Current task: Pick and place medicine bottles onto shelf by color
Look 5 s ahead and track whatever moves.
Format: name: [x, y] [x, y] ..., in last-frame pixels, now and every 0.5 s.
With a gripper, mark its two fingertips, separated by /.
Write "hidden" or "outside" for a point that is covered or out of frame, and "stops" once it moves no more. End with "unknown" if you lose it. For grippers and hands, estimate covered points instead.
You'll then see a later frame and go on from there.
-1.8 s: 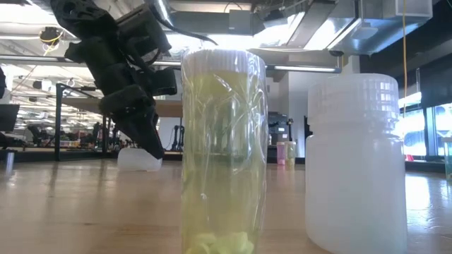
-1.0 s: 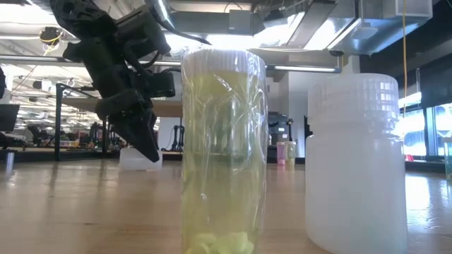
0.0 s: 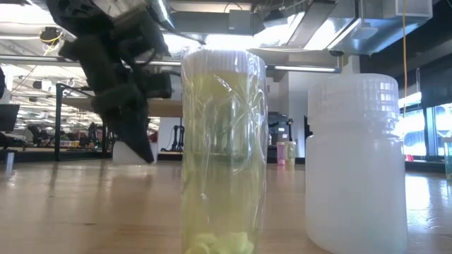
small translucent white bottle: [135, 153] [143, 71] [136, 70] [145, 52] [123, 31] [108, 34] [107, 35] [106, 34] [104, 33] [101, 23] [97, 11]
robot's left gripper: [152, 163]/[151, 163] [163, 79]/[164, 72] [154, 70]/[156, 61] [162, 50]/[164, 39] [132, 24]/[137, 16] [118, 35]/[125, 30] [116, 37]/[124, 33] [114, 36]/[122, 33] [108, 37]/[117, 36] [116, 25]/[123, 22] outside

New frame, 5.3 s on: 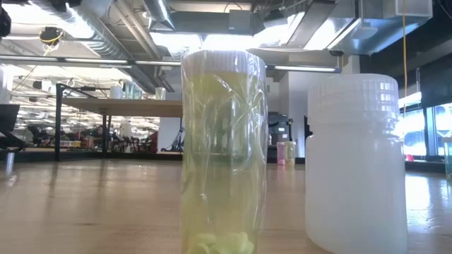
small translucent white bottle: [95, 4] [94, 5] [94, 5] [94, 5] [94, 5] [95, 6] [97, 8] [99, 9] [105, 14] [109, 19] [109, 19]
robot's left gripper: outside outside outside outside outside outside outside outside [125, 8]/[125, 4] [128, 12]/[129, 8] [128, 12]/[129, 9]
robot's right gripper: outside outside outside outside outside outside outside outside outside outside/[134, 13] outside/[126, 23]

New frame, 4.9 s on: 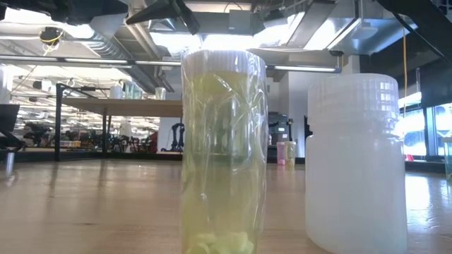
robot's left gripper: [128, 12]/[129, 8] [128, 13]/[129, 9] [128, 14]/[129, 8] [129, 13]/[129, 5] [129, 14]/[129, 5] [130, 17]/[132, 8] [128, 23]/[129, 12] [127, 27]/[128, 15] stops
robot's right gripper: outside/[127, 23] [108, 1]/[123, 20] [109, 2]/[123, 20] [109, 1]/[122, 19] [109, 2]/[123, 19] [110, 3]/[123, 20] [112, 8]/[125, 25] stops

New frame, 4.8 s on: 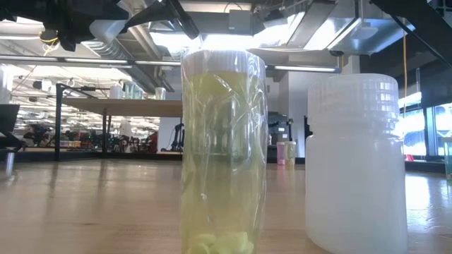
small translucent white bottle: [111, 25] [111, 25] [111, 25] [111, 25] [112, 24] [113, 24] [114, 23] [117, 26] [125, 35] [131, 49] [129, 80]
robot's left gripper: [127, 27]/[128, 15] [127, 27]/[128, 15] [127, 27]/[128, 15] [127, 27]/[128, 15] [127, 27]/[128, 15] [127, 26]/[128, 11] [127, 28]/[128, 8] [128, 29]/[129, 9] [127, 28]/[129, 10] [104, 13]/outside [93, 4]/outside
robot's right gripper: [112, 9]/[126, 25] [112, 8]/[126, 25] [112, 7]/[126, 24] [112, 7]/[126, 24] [112, 7]/[126, 24] [112, 7]/[126, 24] [113, 8]/[126, 24] [113, 8]/[127, 24] [123, 23]/[137, 37] [130, 31]/[143, 44] [123, 64]/[137, 75]

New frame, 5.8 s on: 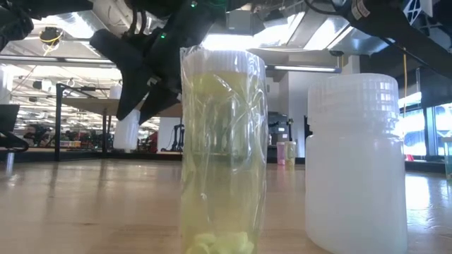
small translucent white bottle: [126, 128] [126, 129] [124, 131] [123, 145] [121, 148] stops
robot's left gripper: [93, 4]/outside [92, 5]/outside [92, 5]/outside [92, 5]/outside [92, 5]/outside outside outside outside outside [145, 25]/[133, 0] [121, 94]/[112, 84]
robot's right gripper: [120, 118]/[135, 122] [120, 118]/[135, 122] [117, 121]/[132, 126] [115, 136]/[130, 139] [111, 136]/[129, 140] [109, 133]/[133, 140] [123, 99]/[144, 108] outside outside outside outside

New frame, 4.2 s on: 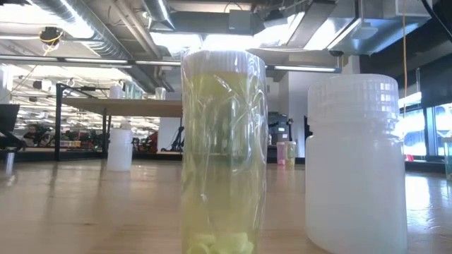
robot's left gripper: outside [134, 65]/[123, 51] [122, 109]/[115, 104] [122, 134]/[118, 135] [129, 134]/[128, 136] [129, 134]/[129, 135] [126, 137]/[126, 136] [125, 144]/[124, 145] [125, 142]/[123, 143] stops

